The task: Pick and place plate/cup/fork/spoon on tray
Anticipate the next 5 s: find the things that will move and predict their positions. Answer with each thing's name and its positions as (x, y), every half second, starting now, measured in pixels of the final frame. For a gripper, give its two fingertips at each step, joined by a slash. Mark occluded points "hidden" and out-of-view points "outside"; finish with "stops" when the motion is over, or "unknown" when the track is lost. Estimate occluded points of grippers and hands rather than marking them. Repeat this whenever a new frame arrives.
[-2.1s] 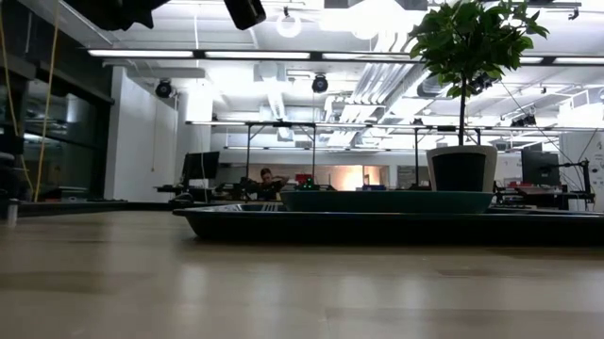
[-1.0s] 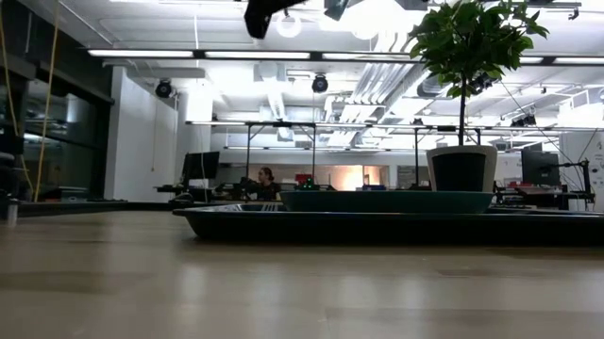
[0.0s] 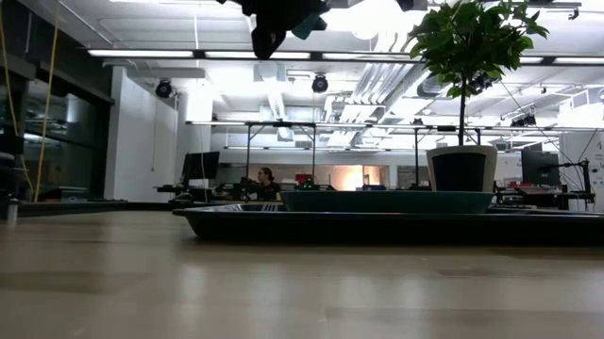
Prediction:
metal spoon with teal handle: (316, 17) (313, 27) (288, 47) (238, 100) (217, 151) (220, 183) (223, 192) (225, 195) (228, 199) (225, 206) (226, 209)
robot's left gripper: (326, 25)/(327, 13) (305, 33)/(305, 32) (276, 63)/(276, 63) (231, 112)/(231, 112) (226, 159)/(226, 159) (227, 187)/(227, 187) (230, 195)/(230, 195) (227, 200)/(227, 200) (229, 205)/(229, 205) (227, 207)/(227, 207) (228, 221)/(228, 221)
robot's right gripper: outside outside (410, 20)/(413, 35) (442, 73)/(447, 92) (432, 68)/(437, 91) stops

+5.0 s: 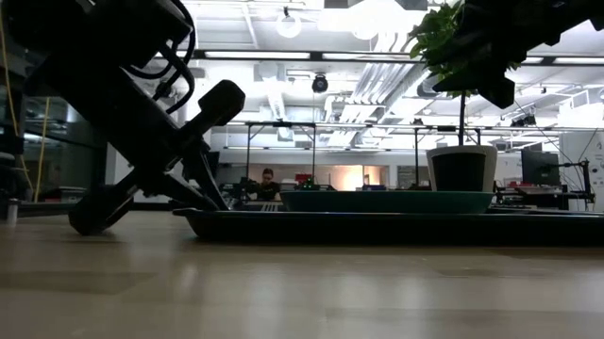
robot's left gripper: (228, 221)/(228, 221) (227, 221)/(227, 221) (229, 219)/(230, 219) (231, 218)/(231, 218) (232, 217)/(232, 217) (232, 217)/(232, 217) (227, 222)/(237, 212) (226, 224)/(246, 204) (235, 207)/(256, 184) (222, 198)/(245, 176) (246, 163)/(258, 149)

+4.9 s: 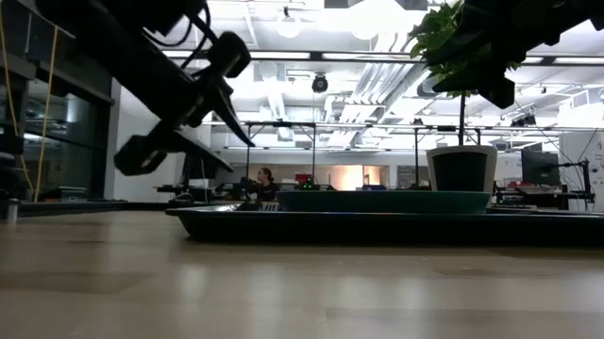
robot's left gripper: (234, 169)/(252, 150) (274, 31)/(274, 30) outside outside outside outside outside outside outside (136, 51)/(136, 51) (119, 43)/(119, 43)
robot's right gripper: (430, 67)/(435, 90) (423, 51)/(426, 75) outside/(412, 5) outside outside outside outside outside outside outside outside

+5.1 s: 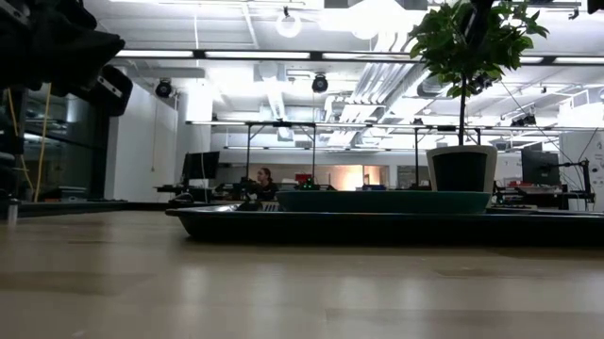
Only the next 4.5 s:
robot's right gripper: outside outside outside (493, 33)/(493, 33) (481, 84)/(481, 84) stops

